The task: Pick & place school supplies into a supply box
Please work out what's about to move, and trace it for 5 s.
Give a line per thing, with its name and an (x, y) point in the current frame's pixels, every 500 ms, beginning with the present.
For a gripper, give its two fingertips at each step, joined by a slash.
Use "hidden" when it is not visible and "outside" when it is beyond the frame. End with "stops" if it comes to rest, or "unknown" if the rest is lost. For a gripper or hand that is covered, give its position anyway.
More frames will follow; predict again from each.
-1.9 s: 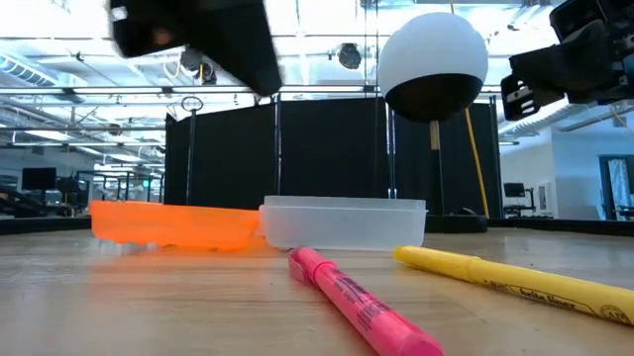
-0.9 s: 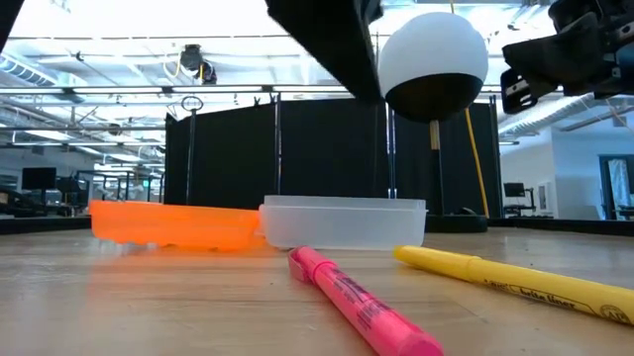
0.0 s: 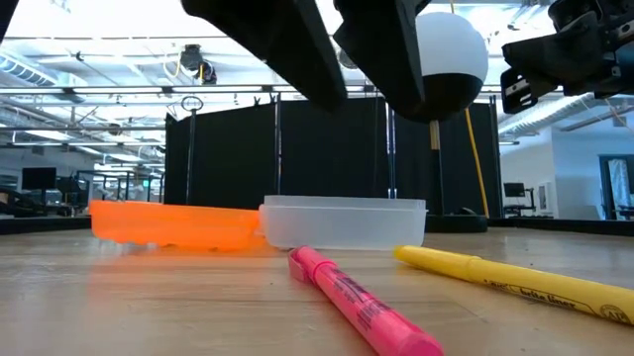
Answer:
pink highlighter: (361, 305) (361, 305) (361, 305) (388, 308) (386, 294) (336, 166) (303, 118) (309, 151) (315, 171) hidden hidden
robot's left gripper: (425, 91)/(353, 90) (412, 183)/(346, 191) (380, 265)/(305, 283) (363, 282)/(302, 295) (337, 283)/(319, 287) (341, 105)/(328, 108) (285, 115)/(276, 117) (312, 142)/(305, 144) (315, 174)/(308, 175) (311, 206)/(304, 207) (314, 211)/(307, 212)
robot's right gripper: (509, 61)/(509, 61) (510, 68)/(510, 68) (510, 73)/(510, 73) (510, 74)/(510, 74) (510, 74)/(510, 74) (510, 78)/(510, 78) (509, 70)/(509, 70) stops

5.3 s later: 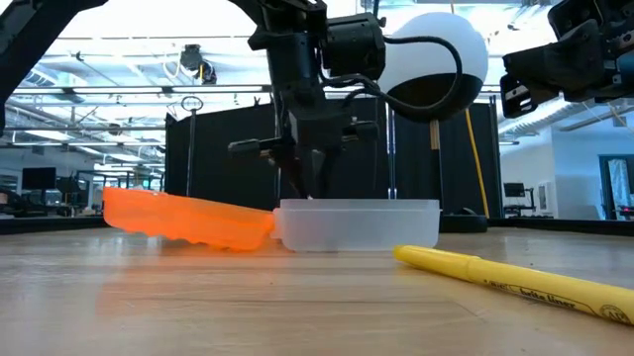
yellow highlighter: (523, 282) (523, 282) (523, 282) (523, 282) (523, 282) (523, 282) (523, 282) (506, 217) (489, 151) (486, 109) (537, 161)
robot's left gripper: (321, 204)/(307, 208) (330, 185)/(311, 191) (395, 99)/(377, 107) outside (607, 44)/(606, 44) (547, 121)/(533, 114) (504, 170)/(465, 177) (493, 297)/(440, 325) (463, 317)/(453, 321) (397, 94)/(390, 96) (348, 125)/(348, 125)
robot's right gripper: (510, 71)/(510, 71) (511, 72)/(511, 72) (511, 73)/(511, 73) (510, 71)/(510, 71) (510, 71)/(510, 71) (510, 73)/(510, 73) (510, 78)/(510, 78) (510, 87)/(510, 87) (510, 87)/(510, 87) (511, 90)/(511, 90) (512, 95)/(512, 95)

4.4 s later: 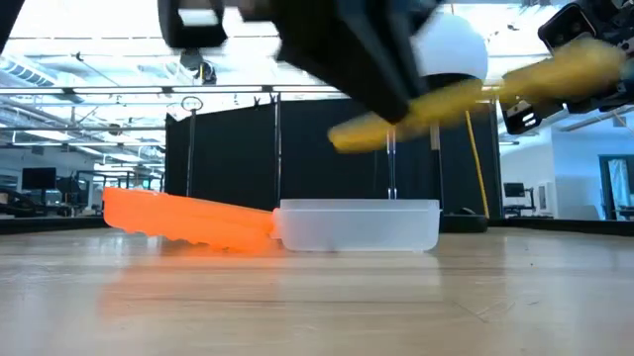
yellow highlighter: (475, 99) (527, 151) (578, 202) (608, 233) (608, 233) (608, 233) (608, 233) (608, 233) (608, 233) (599, 233) (565, 235)
robot's left gripper: (428, 122)/(419, 124) (353, 121)/(353, 121) (307, 84)/(307, 84) (257, 42)/(257, 42) (210, 74)/(210, 74) (202, 95)/(201, 95) (204, 87)/(204, 87) stops
robot's right gripper: (511, 90)/(511, 90) (512, 91)/(512, 91) (515, 106)/(515, 106) (512, 112)/(512, 112) (510, 105)/(510, 105) (452, 62)/(452, 62) (520, 149)/(520, 149) (554, 191)/(568, 187) (594, 221)/(613, 213) (623, 250)/(632, 244) (607, 256)/(609, 255)

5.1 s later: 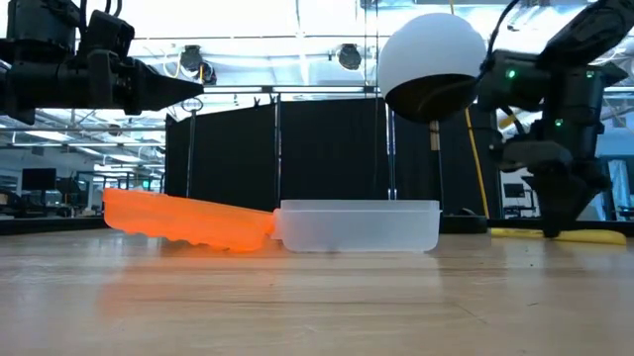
yellow highlighter: (558, 235) (472, 135) (400, 87) (351, 117) (335, 162) hidden hidden hidden hidden hidden hidden
robot's left gripper: (204, 85)/(203, 85) (202, 80)/(200, 79) (202, 80)/(200, 80) (202, 84)/(200, 83) (201, 104)/(200, 104) (200, 115)/(199, 115) (200, 117)/(198, 116) (201, 101)/(200, 100) (169, 54)/(169, 54) (143, 58)/(143, 58) (135, 72)/(135, 72)
robot's right gripper: (588, 256)/(589, 256) (478, 171)/(479, 173) (388, 63)/(387, 64) (352, 109)/(350, 108) (332, 148)/(328, 147) (347, 217)/(343, 216) (354, 208)/(333, 199) (324, 63)/(321, 66) (419, 5)/(419, 5) (475, 19)/(475, 19) (489, 47)/(489, 47)

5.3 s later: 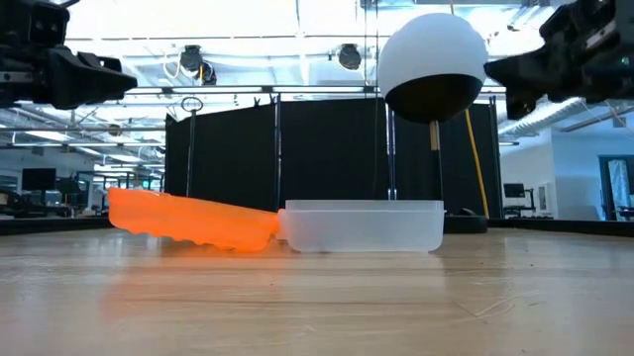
robot's left gripper: (134, 80)/(134, 80) (132, 80)/(132, 80) (140, 93)/(137, 93) (141, 91)/(138, 91) (142, 86)/(139, 86) stops

